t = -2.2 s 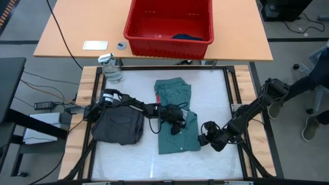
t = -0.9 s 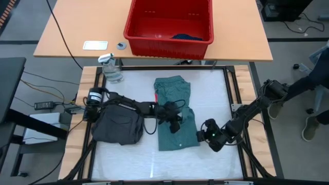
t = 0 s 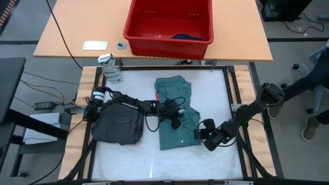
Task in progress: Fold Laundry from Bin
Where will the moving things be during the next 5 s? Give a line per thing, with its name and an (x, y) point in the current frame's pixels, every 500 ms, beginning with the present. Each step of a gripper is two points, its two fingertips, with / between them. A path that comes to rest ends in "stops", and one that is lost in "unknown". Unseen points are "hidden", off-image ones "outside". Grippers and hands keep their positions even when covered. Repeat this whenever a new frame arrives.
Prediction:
green patterned button-up shirt: (176, 115) (180, 116) (181, 116) (181, 116) (182, 116) (182, 116) (182, 116) (181, 119) (180, 121) (178, 123) (178, 124)
robot's left gripper: (181, 114)/(181, 115) (182, 113)/(182, 114) (181, 108)/(182, 112) (165, 116)/(166, 119) (163, 135)/(163, 138) (166, 141)/(167, 144) (169, 148)/(171, 151) (165, 153)/(166, 156) (158, 156)/(159, 159) (156, 152)/(158, 155) (158, 145)/(160, 147)
robot's right gripper: (200, 135)/(200, 135) (209, 136)/(209, 136) (209, 129)/(213, 129) (200, 124)/(202, 123) (202, 138)/(203, 137) (205, 131)/(206, 129) (202, 116)/(204, 111) (198, 117)/(200, 113) (194, 125)/(195, 122) (194, 129)/(194, 129) (185, 113)/(185, 113)

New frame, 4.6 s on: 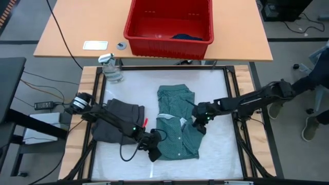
robot's left gripper: (156, 152)/(158, 155) (159, 142)/(161, 145) (164, 130)/(166, 133) (163, 126)/(165, 128) (163, 123)/(165, 125) (163, 121)/(165, 123) (163, 115)/(165, 118) (171, 119)/(173, 121) (176, 127)/(177, 131) (192, 145)/(192, 153) (190, 151)/(189, 159)
robot's right gripper: (192, 127)/(192, 127) (185, 112)/(185, 112) (187, 120)/(187, 115) (185, 121)/(185, 119) (186, 121)/(186, 121) (189, 121)/(189, 121) (176, 113)/(176, 113) (173, 111)/(173, 107) (188, 110)/(192, 105) (200, 125)/(203, 122) (201, 129)/(204, 126)

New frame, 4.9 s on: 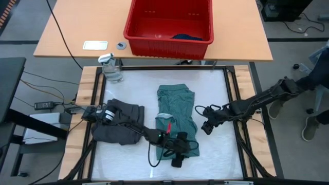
green patterned button-up shirt: (176, 123) (176, 123) (176, 124) (175, 127) (176, 128) (176, 128) (176, 128) (176, 128) (177, 131) (180, 132) (180, 115)
robot's left gripper: (191, 149)/(189, 157) (188, 153)/(187, 157) (186, 157)/(186, 157) (185, 163)/(185, 163) (187, 160)/(187, 162) (172, 154)/(171, 161) (163, 164)/(162, 173) (161, 163)/(160, 172) (162, 165)/(162, 165) (164, 157)/(164, 157) (165, 115)/(165, 115)
robot's right gripper: (202, 129)/(205, 125) (197, 133)/(200, 129) (196, 131)/(196, 129) (193, 122)/(193, 122) (198, 123)/(198, 120) (195, 138)/(194, 132) (190, 165)/(189, 157) (189, 169)/(190, 162) (192, 165)/(192, 164) (197, 153)/(197, 152) (195, 117)/(195, 117)

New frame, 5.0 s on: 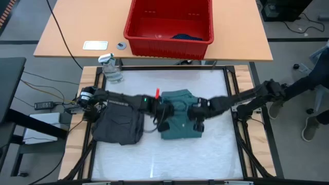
green patterned button-up shirt: (180, 115) (181, 105) (181, 101) (181, 101) (181, 101) (180, 104) (178, 111) (180, 116) (185, 119) (189, 123) (189, 118)
robot's left gripper: (165, 115)/(165, 115) (165, 104)/(165, 104) (165, 94)/(166, 96) (172, 114)/(173, 121) (169, 116)/(170, 125) (168, 117)/(169, 122) (168, 131)/(168, 132) (168, 148)/(168, 148) (171, 145)/(171, 145) (173, 118)/(173, 119) (179, 102)/(179, 102)
robot's right gripper: (195, 117)/(195, 117) (193, 105)/(193, 105) (190, 99)/(191, 95) (192, 120)/(191, 111) (190, 121)/(192, 112) (189, 121)/(190, 117) (190, 127)/(190, 126) (196, 144)/(196, 144) (200, 144)/(200, 144) (200, 122)/(200, 122) (201, 116)/(201, 115)

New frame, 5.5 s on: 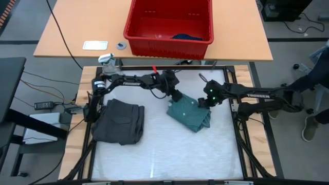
green patterned button-up shirt: (189, 113) (189, 113) (189, 113) (188, 112) (188, 112) (188, 112) (187, 113) (187, 114) (186, 115) (188, 120) (189, 122)
robot's left gripper: (179, 95)/(181, 97) (173, 91)/(174, 93) (182, 100)/(183, 103) (182, 100)/(183, 102) (181, 93)/(182, 96) (184, 105)/(186, 108) (187, 108)/(189, 111) (190, 114)/(191, 118) (193, 118)/(194, 121) (192, 127)/(192, 130) (192, 126)/(191, 130)
robot's right gripper: (199, 108)/(203, 107) (198, 102)/(201, 103) (189, 109)/(191, 108) (190, 110)/(190, 110) (193, 113)/(193, 113) (207, 119)/(207, 119) (195, 120)/(195, 120) (205, 122)/(205, 122) (193, 122)/(193, 122) (196, 126)/(196, 126) (199, 132)/(199, 132)

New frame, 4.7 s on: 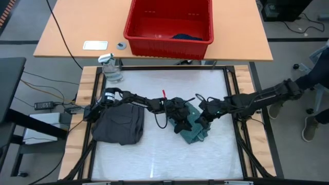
green patterned button-up shirt: (189, 122) (189, 122) (189, 122) (190, 122) (191, 121) (191, 121) (187, 128) (180, 135) (175, 138) stops
robot's left gripper: (192, 127)/(191, 130) (191, 127)/(191, 130) (184, 119)/(184, 123) (176, 120)/(172, 129) (180, 116)/(174, 125) (180, 118)/(175, 125) (175, 128)/(174, 128) (165, 137)/(164, 138) (160, 133)/(158, 139) (159, 117)/(160, 127) (156, 120)/(161, 127)
robot's right gripper: (195, 123)/(195, 123) (203, 133)/(203, 133) (197, 132)/(197, 132) (194, 136)/(195, 129) (187, 140)/(192, 133) (190, 139)/(194, 134) (190, 143)/(191, 142) (184, 148)/(184, 147) (178, 149)/(183, 146) (188, 143)/(197, 142) (190, 142)/(198, 142)

